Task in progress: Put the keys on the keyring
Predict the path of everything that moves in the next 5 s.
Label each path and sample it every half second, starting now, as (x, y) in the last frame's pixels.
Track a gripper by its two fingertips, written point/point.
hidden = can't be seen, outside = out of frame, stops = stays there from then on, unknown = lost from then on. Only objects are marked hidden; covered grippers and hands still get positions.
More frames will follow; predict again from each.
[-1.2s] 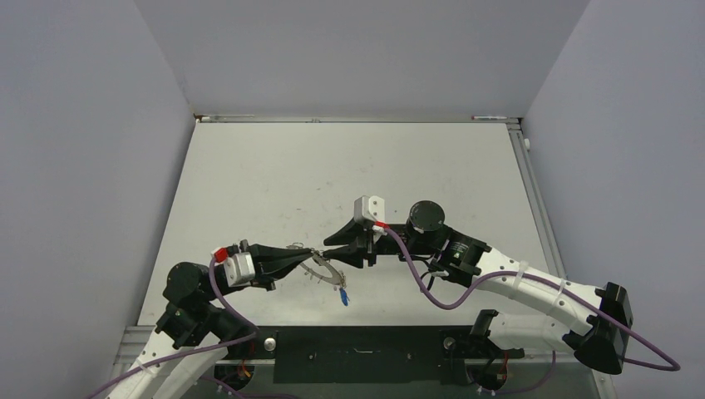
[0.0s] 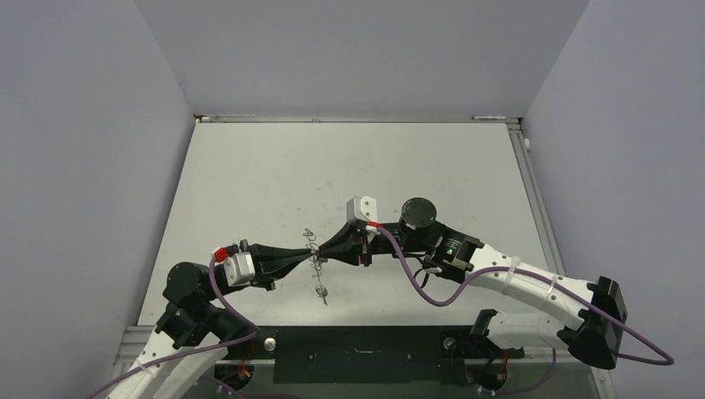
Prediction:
large metal keyring disc: (316, 262) (314, 264) (300, 268) (307, 266) (318, 262) (328, 270) (339, 287) (337, 299) (339, 319) stops
key with blue tag: (324, 298) (324, 301) (271, 295) (311, 279) (344, 258) (354, 270) (361, 312) (363, 316) (346, 335) (346, 294) (361, 301)
robot's left gripper: (311, 249)/(312, 252) (310, 248)/(311, 252) (308, 246)/(309, 250) (298, 235)/(308, 257) (292, 228)/(307, 260) (305, 227)/(318, 260) (316, 244)/(321, 268) (318, 248)/(322, 271) (327, 262)/(326, 286) (338, 282)/(332, 304) (346, 294)/(341, 309)
robot's right gripper: (319, 253)/(319, 247) (318, 254)/(318, 250) (311, 262)/(311, 259) (315, 256)/(315, 252) (322, 244)/(322, 241) (332, 252)/(332, 248) (340, 271)/(340, 267) (343, 291)/(342, 288) (351, 305)/(348, 301) stops

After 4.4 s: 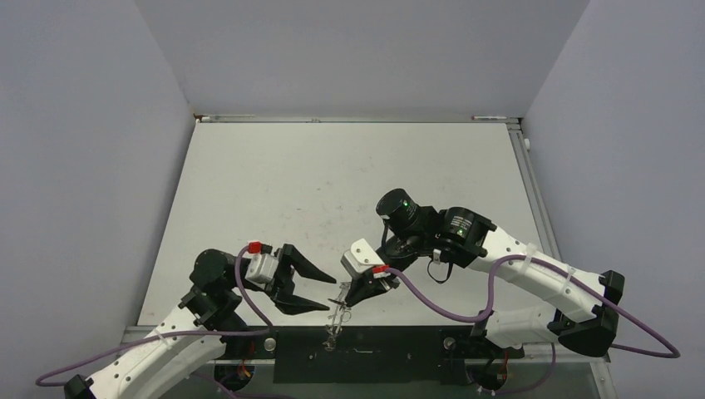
large metal keyring disc: (336, 322) (337, 320) (338, 319) (337, 289) (336, 227) (348, 204) (368, 173) (363, 200) (351, 229) stops
key with blue tag: (343, 292) (358, 300) (360, 298) (340, 285) (334, 264) (356, 228) (391, 178) (384, 214) (365, 256) stops
black key tag: (336, 301) hidden hidden hidden (330, 217) (346, 184) (358, 160) hidden (322, 248) stops
robot's left gripper: (336, 281)/(330, 306) (345, 290)/(340, 307) (343, 305)/(342, 308) (334, 260)/(335, 264) (319, 231)/(321, 233) (330, 200)/(331, 202) (363, 156)/(365, 157) (330, 242)/(332, 243) (315, 243)/(320, 245) (266, 219)/(301, 228) (226, 214)/(265, 217)
robot's right gripper: (348, 305)/(345, 301) (350, 307)/(347, 304) (348, 304)/(345, 300) (351, 292)/(343, 266) (359, 242)/(368, 218) (364, 210)/(382, 194) (387, 195)/(408, 184) (388, 197)/(409, 186) (381, 202)/(401, 191) (370, 208)/(397, 193) (388, 205)/(422, 196)

